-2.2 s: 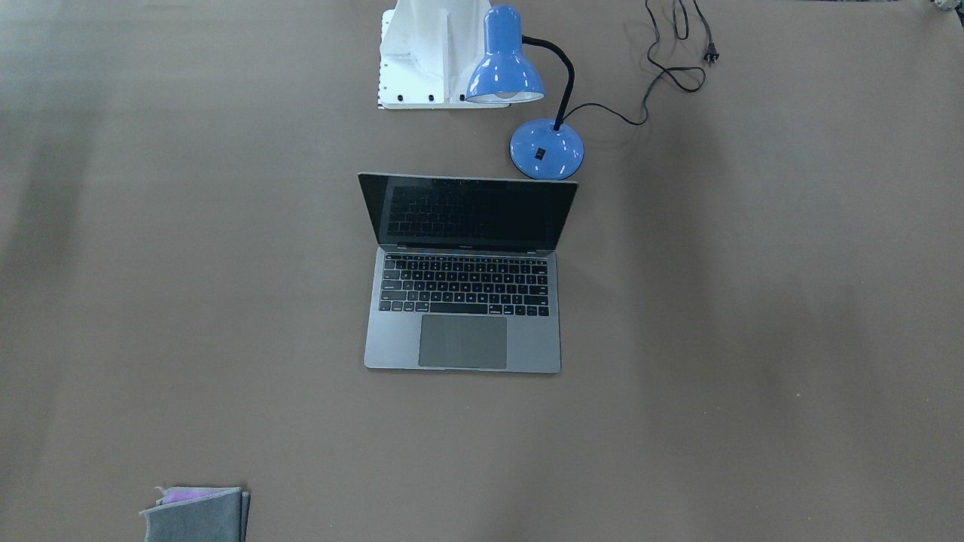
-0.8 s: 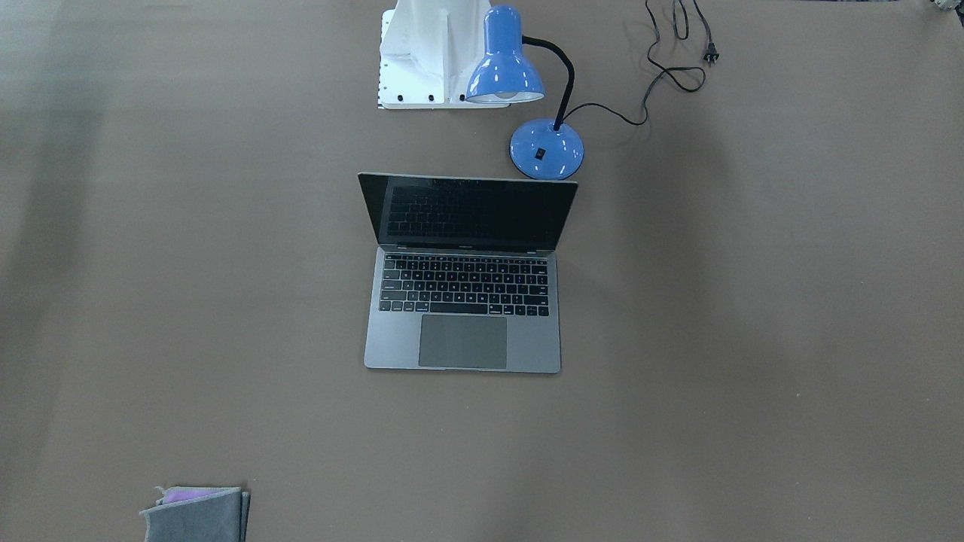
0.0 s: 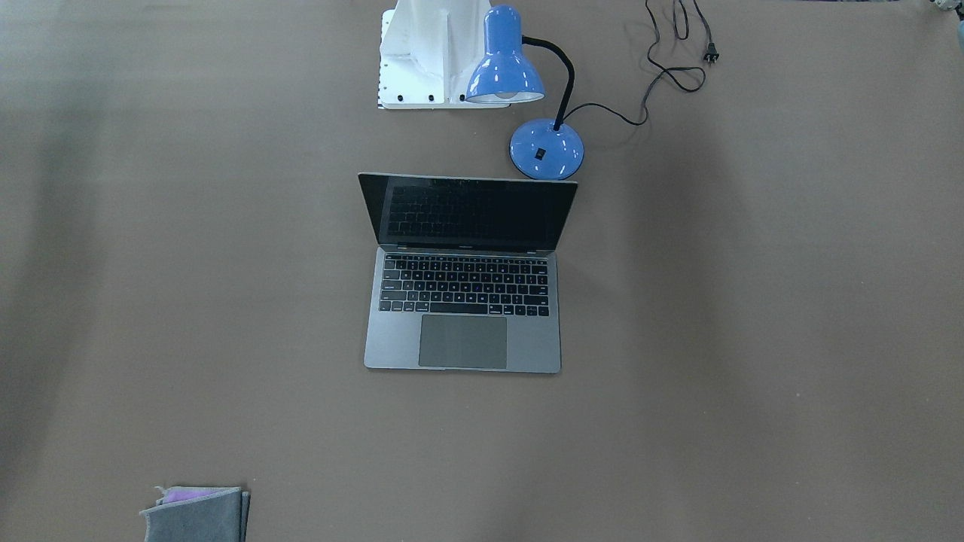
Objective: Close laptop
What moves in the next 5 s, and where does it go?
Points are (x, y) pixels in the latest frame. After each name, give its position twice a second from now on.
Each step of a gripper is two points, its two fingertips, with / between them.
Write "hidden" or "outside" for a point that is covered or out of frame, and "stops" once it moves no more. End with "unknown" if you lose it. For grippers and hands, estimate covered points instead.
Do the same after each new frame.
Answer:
grey laptop: (465, 271) (465, 271) (465, 271) (465, 271) (465, 271) (465, 271) (465, 271) (465, 272) (465, 275) (465, 288) (464, 302)
robot's left gripper: outside (905, 239)/(848, 210) (756, 216)/(716, 183) (646, 169)/(633, 155) (578, 145)/(578, 145) (558, 152)/(558, 152) (554, 154)/(554, 154) (548, 174)/(548, 174) (546, 189)/(546, 189) (542, 205)/(542, 205) (549, 234)/(549, 234)
robot's right gripper: outside (33, 168)/outside (187, 159)/(151, 178) (264, 124)/(260, 126) (331, 121)/(331, 121) (365, 137)/(365, 137) (384, 156)/(384, 156) (381, 171)/(381, 171) (376, 183)/(376, 183) (377, 204)/(377, 204) (376, 241)/(376, 241)

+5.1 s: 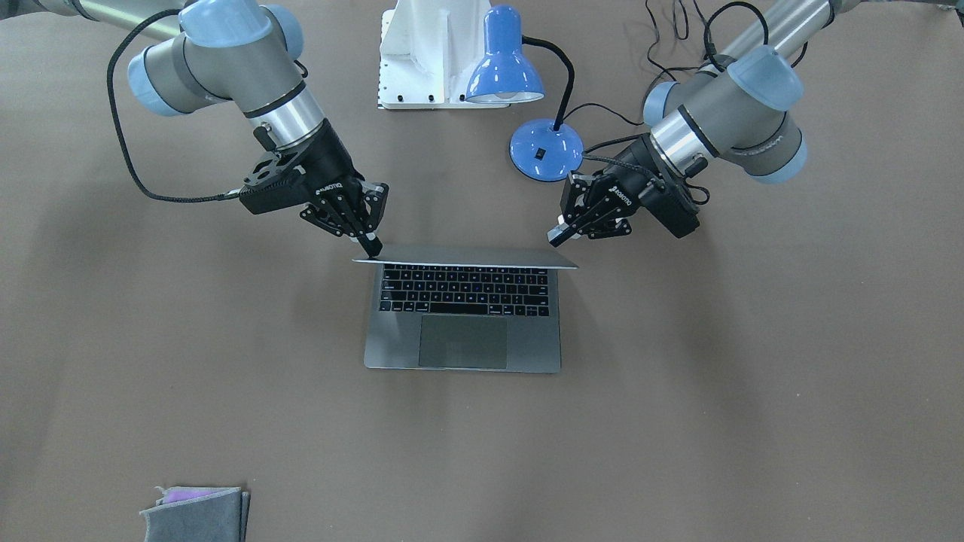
robot's left gripper: (550, 244)/(550, 244) (550, 294)/(550, 294) (559, 333)/(559, 333) (563, 343)/(563, 343) (556, 340)/(556, 340) (578, 331)/(561, 326) (692, 277)/(635, 264) (886, 249)/(819, 231) outside outside outside
robot's right gripper: (376, 253)/(376, 253) (374, 282)/(374, 282) (377, 310)/(377, 310) (380, 321)/(380, 321) (384, 319)/(384, 319) (370, 321)/(367, 320) (288, 287)/(246, 287) (108, 228)/(41, 235) outside outside outside

